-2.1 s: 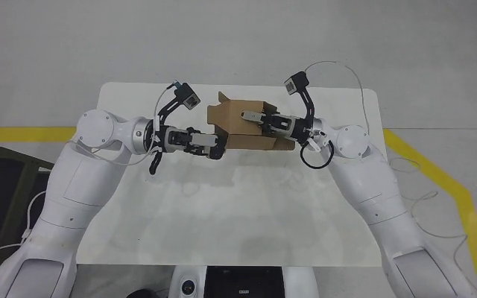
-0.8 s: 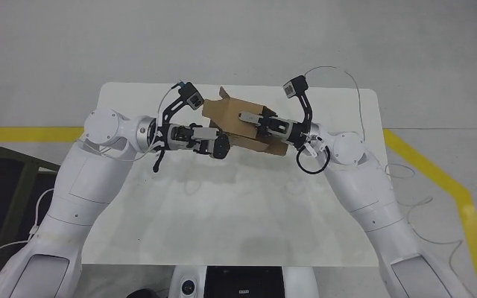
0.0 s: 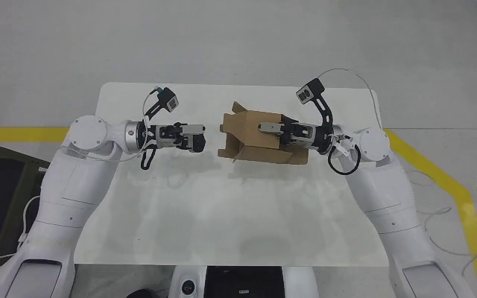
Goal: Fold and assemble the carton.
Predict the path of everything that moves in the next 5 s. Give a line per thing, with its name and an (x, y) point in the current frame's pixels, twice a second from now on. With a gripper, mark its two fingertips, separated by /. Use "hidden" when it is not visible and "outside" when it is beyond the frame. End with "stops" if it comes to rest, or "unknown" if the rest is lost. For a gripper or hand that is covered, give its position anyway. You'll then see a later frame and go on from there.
brown cardboard carton: (260, 137) (261, 133) (256, 132) (248, 136) (248, 132) (252, 125) (253, 121) (248, 127) (244, 132) (243, 133) (244, 137)
robot's left gripper: (204, 142)/(202, 127) (212, 154)/(217, 142) (218, 155)/(222, 142) (219, 154)/(222, 139) (219, 153)/(223, 137) (219, 152)/(223, 136) (217, 159)/(223, 145) (219, 155)/(225, 141) (218, 151)/(222, 135) (219, 154)/(224, 138) (214, 147)/(219, 130)
robot's right gripper: (258, 127)/(258, 127) (261, 121)/(261, 121) (252, 124)/(252, 124) (243, 131)/(243, 131) (242, 131)/(241, 131) (243, 129)/(243, 130) (253, 110)/(252, 110) (248, 117)/(247, 117) (239, 128)/(239, 128) (238, 128)/(238, 128) (242, 131)/(241, 131)

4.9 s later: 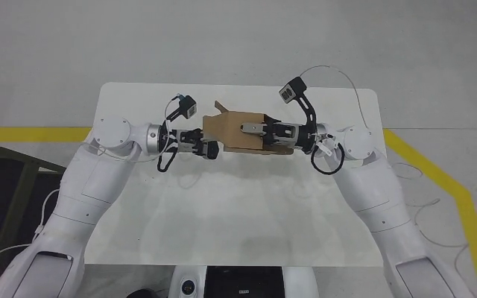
brown cardboard carton: (245, 133) (240, 156) (242, 146) (242, 143) (247, 140) (250, 138) (250, 139) (250, 140) (247, 142) (243, 144) (241, 144)
robot's left gripper: (217, 150)/(222, 134) (204, 140)/(209, 121) (207, 142)/(211, 125) (214, 152)/(218, 136) (212, 148)/(216, 131) (207, 146)/(209, 130) (204, 147)/(213, 131) (206, 145)/(213, 129) (206, 143)/(213, 125) (213, 151)/(221, 136) (216, 151)/(225, 136)
robot's right gripper: (241, 128)/(241, 128) (235, 152)/(235, 152) (239, 138)/(239, 138) (236, 139)/(235, 139) (240, 136)/(240, 136) (247, 136)/(247, 136) (246, 135)/(246, 135) (244, 135)/(244, 135) (238, 142)/(238, 142) (236, 141)/(236, 141) (233, 142)/(233, 143)

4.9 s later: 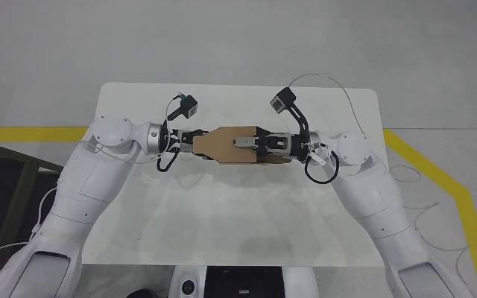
brown cardboard carton: (240, 145) (244, 141) (249, 138) (247, 139) (250, 138) (254, 143) (253, 143) (251, 141) (248, 140) (246, 142) (245, 144)
robot's left gripper: (216, 151)/(224, 137) (216, 150)/(224, 134) (206, 154)/(212, 137) (214, 154)/(223, 141) (215, 153)/(224, 140) (201, 142)/(206, 126) (205, 147)/(217, 134) (209, 146)/(220, 134) (214, 150)/(224, 137) (219, 153)/(226, 138) (216, 150)/(223, 135)
robot's right gripper: (234, 142)/(234, 142) (235, 139)/(235, 139) (247, 131)/(247, 131) (242, 134)/(242, 134) (242, 134)/(242, 134) (249, 138)/(249, 138) (246, 137)/(246, 137) (241, 136)/(241, 136) (238, 134)/(238, 134) stops

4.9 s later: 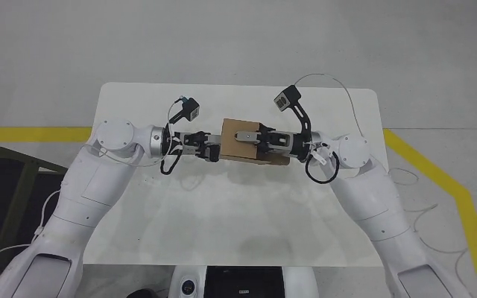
brown cardboard carton: (245, 142) (244, 156) (243, 166) (243, 169) stops
robot's left gripper: (219, 153)/(226, 138) (202, 139)/(209, 129) (188, 135)/(198, 134) (185, 139)/(201, 154) (192, 131)/(208, 166) (209, 137)/(219, 185) (217, 152)/(221, 197) (222, 146)/(230, 190) (220, 148)/(230, 189) (221, 149)/(233, 188) (223, 149)/(235, 189)
robot's right gripper: (235, 136)/(235, 136) (238, 145)/(238, 145) (230, 160)/(230, 160) (227, 160)/(230, 165) (243, 158)/(244, 171) (263, 157)/(259, 164) (266, 162)/(261, 167) (268, 172)/(262, 176) (262, 173)/(262, 174) (263, 194)/(263, 194) (257, 190)/(257, 190)

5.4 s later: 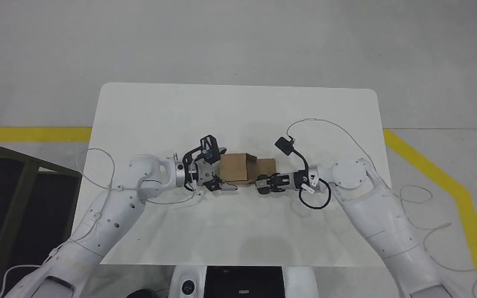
robot's left gripper: (224, 150)/(236, 190) (226, 152)/(236, 192) (226, 154)/(236, 194) (225, 153)/(236, 192) (226, 154)/(237, 193) (227, 155)/(238, 195) (227, 156)/(237, 195) stops
robot's right gripper: (255, 185)/(255, 185) (249, 185)/(249, 185) (242, 180)/(243, 180) (257, 171)/(257, 171) (257, 161)/(257, 161) (255, 161)/(255, 161) (251, 170)/(251, 170) (242, 176)/(242, 176) (238, 176)/(239, 176) (255, 173)/(255, 173) (274, 180)/(279, 181)

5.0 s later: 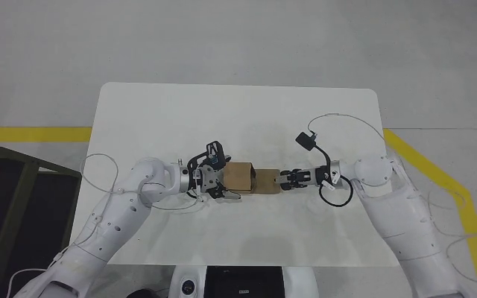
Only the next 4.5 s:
brown cardboard carton: (243, 178) (243, 179) (244, 179) (244, 180) (245, 180) (246, 181) (248, 183) (250, 186) (249, 185) (243, 181)
robot's right gripper: (274, 180)/(279, 181) (273, 181)/(281, 183) (267, 182)/(274, 185) (260, 176)/(265, 179) (253, 178)/(259, 180) (265, 175)/(271, 180) (274, 177)/(279, 183) (280, 184)/(285, 191) (277, 188)/(283, 193) (267, 174)/(274, 178)

